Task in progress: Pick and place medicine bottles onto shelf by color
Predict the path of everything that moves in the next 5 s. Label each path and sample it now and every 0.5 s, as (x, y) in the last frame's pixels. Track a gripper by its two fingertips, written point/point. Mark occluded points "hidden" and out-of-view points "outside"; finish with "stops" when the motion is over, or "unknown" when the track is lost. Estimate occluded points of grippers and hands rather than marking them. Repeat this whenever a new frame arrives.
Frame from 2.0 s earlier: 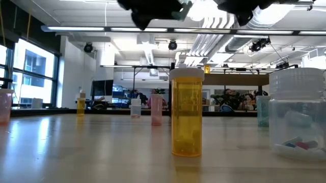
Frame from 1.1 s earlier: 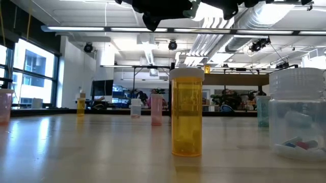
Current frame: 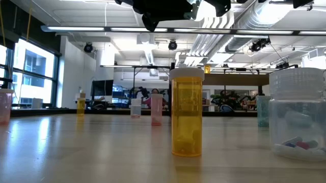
green pill bottle: (194, 10) (193, 11) (193, 13) (194, 16) (194, 20) (203, 19) (223, 21) (239, 41) (248, 58) (255, 68) (256, 69)
robot's left gripper: (191, 16)/(191, 11) (190, 18)/(191, 14) (190, 20)/(191, 16) (190, 20)/(191, 16) (188, 27)/(191, 21) (186, 31)/(191, 23) stops
robot's right gripper: outside outside outside outside/(190, 1) outside/(190, 4) (201, 4)/(200, 9) (222, 10)/(226, 11) (236, 40)/(241, 41) (247, 58)/(253, 58) (249, 67)/(256, 67) (251, 70)/(257, 69)

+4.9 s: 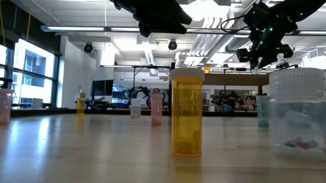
robot's left gripper: (186, 31)/(191, 23) (186, 31)/(191, 23) (186, 31)/(190, 23) (159, 35)/(163, 30) (148, 53)/(152, 53) (137, 59)/(140, 60) (137, 59)/(140, 59) (137, 60)/(137, 60) (126, 78)/(126, 79) (122, 50)/(122, 47) (130, 40)/(132, 36)
robot's right gripper: (251, 70)/(257, 69) (250, 71)/(258, 70) (251, 63)/(260, 62) (250, 51)/(258, 51) (240, 42)/(244, 44) (253, 41)/(251, 47) (279, 22)/(272, 35) outside/(235, 10) (211, 10)/(210, 19) (186, 21)/(185, 30) (167, 51)/(167, 57)

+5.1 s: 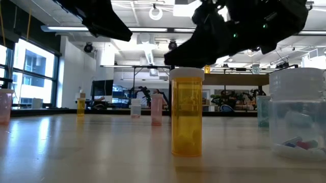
pink pill bottle: (156, 110) (156, 110) (156, 110) (156, 110) (157, 110) (158, 101) (168, 57) (197, 20) (224, 28) (232, 44) (235, 61)
robot's right gripper: (164, 58)/(164, 64) (148, 86)/(150, 88) (152, 96)/(155, 96) (152, 96)/(154, 97) (153, 98)/(155, 99) (154, 96)/(155, 97) (165, 43)/(166, 45) (201, 1)/(202, 4) (226, 15)/(229, 15) (232, 45)/(236, 46) (232, 64)/(236, 64)

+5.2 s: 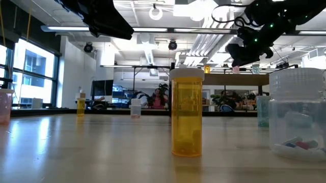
robot's left gripper: (132, 37)/(133, 33) (132, 38)/(133, 33) (131, 38)/(133, 33) (131, 38)/(133, 34) (126, 45)/(128, 42) (120, 64)/(126, 63) (120, 72)/(128, 69) (130, 89)/(140, 87) (132, 101)/(143, 100) (131, 101)/(141, 102) (134, 101)/(139, 101)
robot's right gripper: (232, 66)/(236, 66) (231, 66)/(235, 66) (230, 60)/(236, 61) (227, 37)/(229, 42) (238, 25)/(236, 33) (219, 13)/(219, 21) (215, 16)/(217, 24) (216, 19)/(218, 25) stops

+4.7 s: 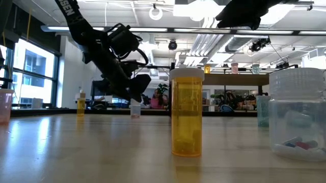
small clear bottle with white cap: (135, 108) (135, 108) (140, 76) (159, 34) (182, 43) (182, 61) (183, 63) stops
robot's left gripper: (133, 101)/(140, 101) (134, 101)/(139, 101) (138, 70)/(143, 69) (156, 28)/(160, 25) (179, 36)/(184, 35) (182, 57)/(186, 55) (183, 60)/(188, 59) (182, 60)/(187, 59) (182, 58)/(189, 56) (171, 33)/(177, 29) (156, 23)/(161, 19)

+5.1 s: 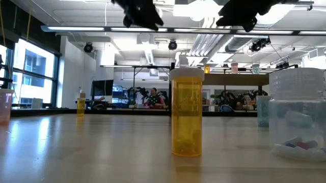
amber pill bottle with white cap: (187, 112) (187, 112) (187, 112) (187, 112) (187, 112) (187, 112) (187, 112) (187, 112) (187, 112) (187, 112) (188, 94)
robot's left gripper: (158, 30)/(162, 26) (158, 52)/(162, 47) (157, 52)/(162, 46) (157, 50)/(162, 44) (157, 51)/(162, 45) stops
robot's right gripper: (219, 15)/(217, 24) outside/(206, 8) outside outside outside (197, 12)/(165, 33) (196, 43)/(163, 60) (196, 63)/(163, 77) (201, 63)/(168, 76) (194, 71)/(164, 81) (188, 61)/(169, 68)

